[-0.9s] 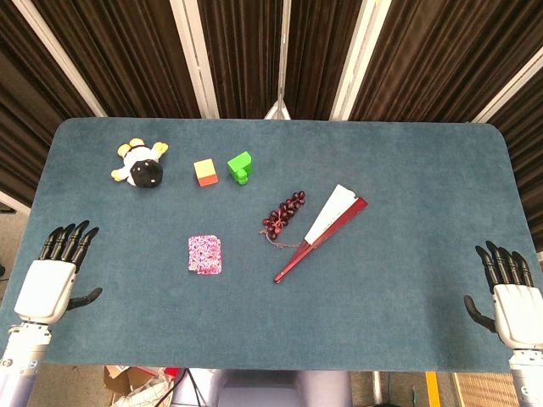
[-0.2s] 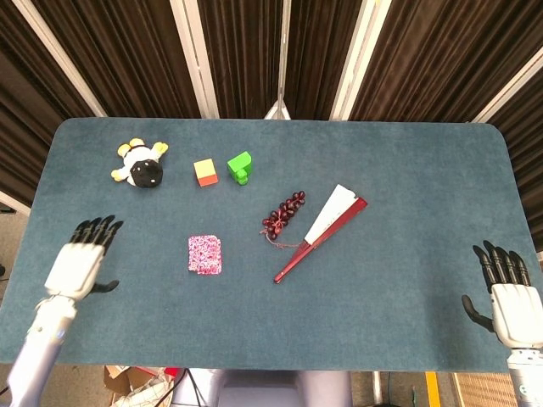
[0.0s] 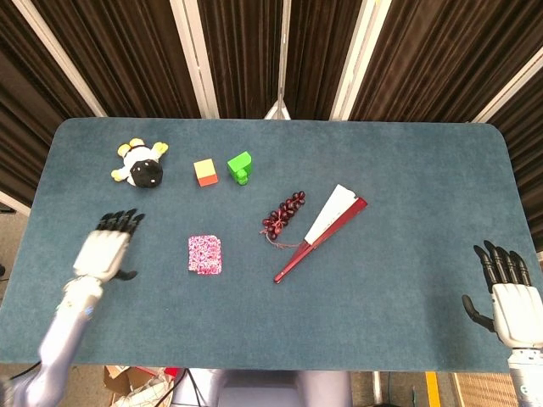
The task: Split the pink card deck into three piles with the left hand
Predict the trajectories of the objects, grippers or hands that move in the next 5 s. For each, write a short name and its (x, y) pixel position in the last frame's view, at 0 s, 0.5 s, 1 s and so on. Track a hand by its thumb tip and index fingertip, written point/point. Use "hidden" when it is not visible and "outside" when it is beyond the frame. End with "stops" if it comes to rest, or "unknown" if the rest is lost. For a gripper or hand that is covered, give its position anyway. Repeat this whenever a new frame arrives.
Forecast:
pink patterned card pile: (204, 254) (204, 254) (204, 254) (205, 253) (196, 245) (164, 258) stops
left robot hand: (137, 273)/(143, 215) (186, 274)/(199, 222) (194, 275)/(208, 228) (200, 272)/(213, 229) (187, 267)/(201, 222) (158, 279)/(169, 235) (153, 282)/(164, 230) (171, 272)/(182, 222) (190, 272)/(200, 225) (202, 272)/(213, 228) (204, 272)/(215, 228)

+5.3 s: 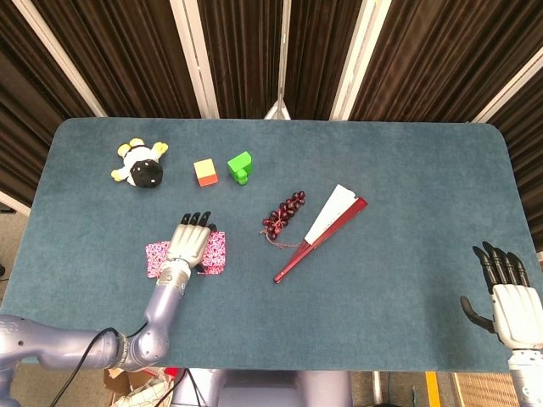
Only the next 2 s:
pink patterned card pile: (212, 249) (198, 254) (191, 276) (193, 290) (193, 290)
left robot hand: (204, 271)/(215, 227) (188, 276)/(200, 231) (178, 300)/(193, 253) (174, 314)/(192, 261) (168, 309)/(185, 254)

